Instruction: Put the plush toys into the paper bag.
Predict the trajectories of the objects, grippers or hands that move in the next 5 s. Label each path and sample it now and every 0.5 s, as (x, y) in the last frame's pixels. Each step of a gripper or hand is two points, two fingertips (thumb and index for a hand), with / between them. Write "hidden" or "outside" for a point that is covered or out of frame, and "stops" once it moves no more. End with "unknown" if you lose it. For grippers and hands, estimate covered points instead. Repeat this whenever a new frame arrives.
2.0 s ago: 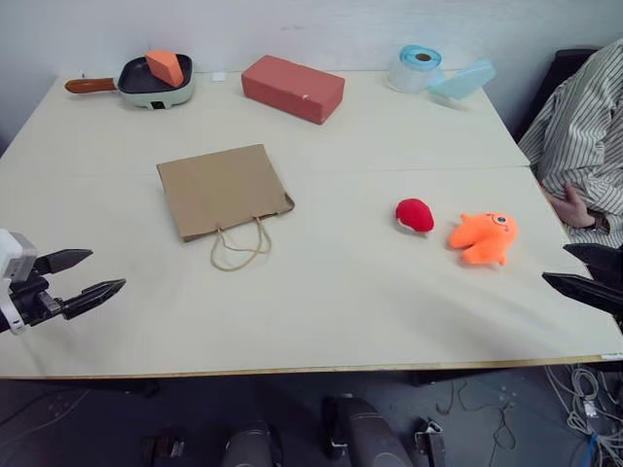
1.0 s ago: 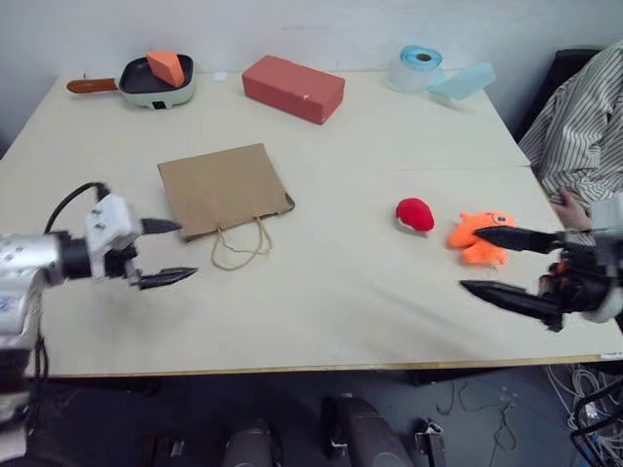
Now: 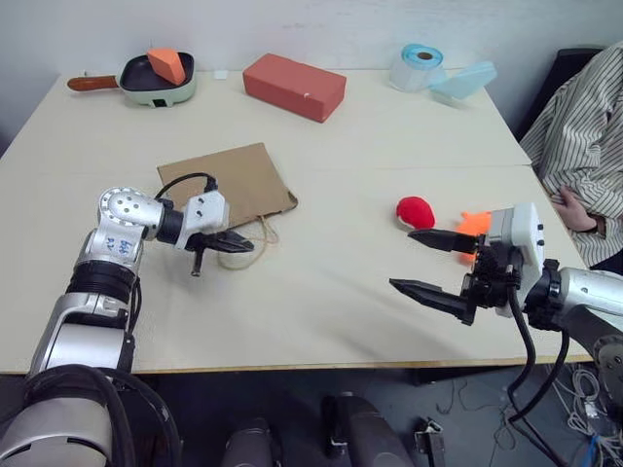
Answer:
brown paper bag: (228, 191) (294, 239) (313, 247) (329, 248) (320, 254) (321, 240) (319, 240) (321, 246) (324, 252) (330, 254) (327, 256)
orange plush toy: (484, 237) (482, 233) (482, 233) (482, 233) (476, 231) (474, 230) (475, 230) (477, 231) stops
left gripper: (253, 245)/(254, 248) (335, 217)/(336, 222) (361, 210)/(362, 215) (371, 161)/(371, 165) (384, 175)/(384, 180) (377, 165)/(377, 169) (355, 113)/(356, 118) (362, 144)/(363, 148) (369, 174)/(369, 179) (368, 190)/(368, 195) (367, 191)/(367, 196)
right gripper: (407, 234)/(388, 280) (365, 250)/(354, 267) (321, 259)/(320, 263) (301, 258)/(300, 266) (283, 256)/(286, 278) (277, 244)/(279, 258) (282, 247)/(284, 266) (305, 254)/(306, 266) (328, 261)/(328, 266) (425, 242)/(426, 249) (473, 222)/(480, 238)
human hand: (564, 188)/(553, 203) (559, 186)/(549, 202) (560, 187)/(551, 202) (560, 186)/(551, 201) (553, 183)/(545, 200) (551, 182)/(542, 199) (552, 184)/(544, 201) (554, 185)/(546, 201) (557, 186)/(549, 201) (562, 188)/(553, 203) (557, 183)/(549, 200)

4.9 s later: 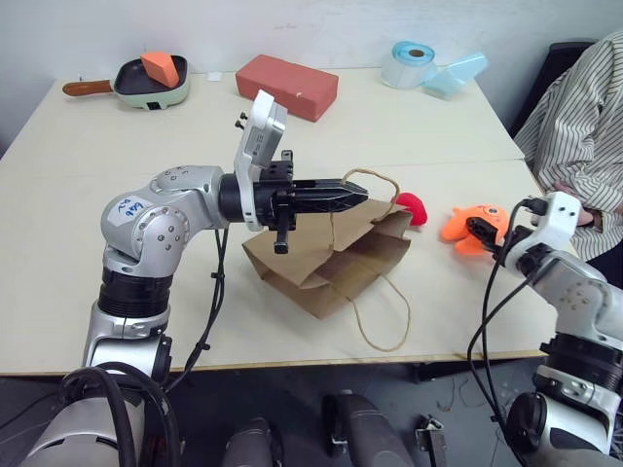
brown paper bag: (326, 257) (329, 255) (328, 251) (308, 225) (305, 259) (302, 261) (301, 259) (300, 257) (298, 256) (289, 250) (274, 263)
orange plush toy: (477, 230) (495, 230) (371, 276) (331, 243) (319, 261) (319, 262) (318, 261) (317, 261) (319, 264) (322, 259) (296, 256)
red plush toy: (409, 210) (413, 211) (413, 211) (413, 211) (411, 211) (407, 210) (410, 214) (414, 218) (357, 226) (313, 229) (295, 238)
left gripper: (368, 192)/(368, 197) (365, 189)/(365, 194) (380, 185)/(380, 190) (382, 198)/(382, 203) (355, 190)/(355, 195) (346, 192)/(346, 197) (331, 188)/(331, 193) (316, 185)/(316, 190) (323, 183)/(323, 188) (349, 185)/(349, 190) (354, 188)/(354, 193)
right gripper: (468, 221)/(478, 239) (490, 225)/(491, 233) (361, 274)/(362, 279) (311, 236)/(311, 242) (360, 229)/(336, 255) (428, 203)/(396, 214) (427, 217)/(406, 225) (425, 231)/(416, 237) (360, 247)/(359, 251) (321, 240)/(319, 244) (295, 241)/(293, 249)

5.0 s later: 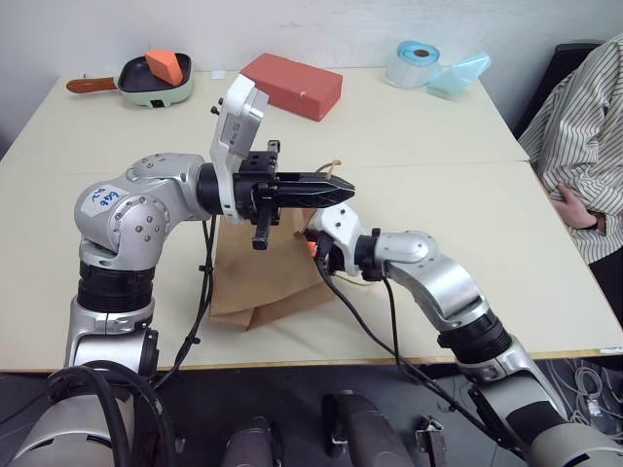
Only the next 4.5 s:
brown paper bag: (274, 263) (292, 271) (292, 271) (301, 262) (348, 215) (349, 210) (344, 221) (344, 217) (340, 211) (350, 219)
orange plush toy: (296, 256) (313, 266) (313, 266) (322, 257) (366, 213) (360, 208) (352, 218) (346, 213) (340, 208) hidden
red plush toy: (295, 238) hidden hidden hidden (354, 211) (336, 221) (331, 229) (328, 225) hidden hidden
left gripper: (354, 188)/(354, 193) (338, 194)/(338, 198) (341, 197)/(341, 202) (340, 189)/(340, 193) (322, 139)/(323, 144) (314, 136)/(318, 145) (281, 191)/(293, 219) (295, 220)/(315, 259) (307, 212)/(332, 246) (322, 221)/(328, 230)
right gripper: (295, 241)/(293, 249) (383, 244)/(362, 279) (377, 260)/(366, 276) (382, 249)/(380, 253) (420, 163)/(417, 168) (410, 159)/(404, 165) (424, 215)/(416, 234) (372, 247)/(369, 256) (336, 248)/(335, 251) (348, 250)/(347, 254)
human hand: (561, 185)/(551, 200) (563, 186)/(553, 201) (563, 186)/(553, 201) (566, 189)/(556, 203) outside (566, 188)/(556, 202) (569, 192)/(560, 208) (570, 196)/(561, 211) (571, 196)/(562, 212) (574, 198)/(566, 214)

